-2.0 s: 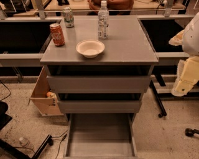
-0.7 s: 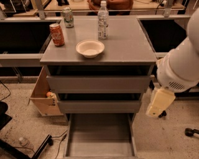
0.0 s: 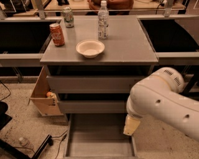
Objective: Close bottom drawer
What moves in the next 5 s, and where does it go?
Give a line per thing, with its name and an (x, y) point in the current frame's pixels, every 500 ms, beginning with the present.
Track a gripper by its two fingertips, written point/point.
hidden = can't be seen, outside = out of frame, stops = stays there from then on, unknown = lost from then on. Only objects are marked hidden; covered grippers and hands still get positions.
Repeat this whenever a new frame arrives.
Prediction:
robot gripper with yellow fingers: (127, 134)/(132, 93) (124, 137)/(128, 101) (125, 143)/(129, 110) (127, 150)/(131, 121) (131, 150)/(132, 130) (132, 147)/(132, 136) (132, 143)/(132, 140) (134, 148)/(134, 146) outside outside outside

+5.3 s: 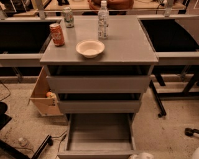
grey drawer: (100, 135) (100, 133) (100, 131) (100, 129) (100, 128) (100, 125) (100, 123) (100, 121) (100, 120) stops
robot gripper with yellow fingers: (130, 158)/(130, 158) (128, 158)/(129, 157) (125, 157)/(125, 154) (124, 155)/(124, 152) (123, 152)/(123, 150) (122, 147)/(123, 145) (122, 139)/(123, 137) (123, 136)/(123, 134) (123, 132)/(123, 130) stops

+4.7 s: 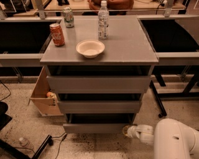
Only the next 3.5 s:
robot gripper with yellow fingers: (123, 131)/(123, 129) (123, 131)/(123, 129) (123, 131)/(123, 129) (123, 139)/(123, 127) (124, 143)/(124, 120) (123, 138)/(123, 124) (125, 134)/(125, 130) (133, 135)/(133, 133)

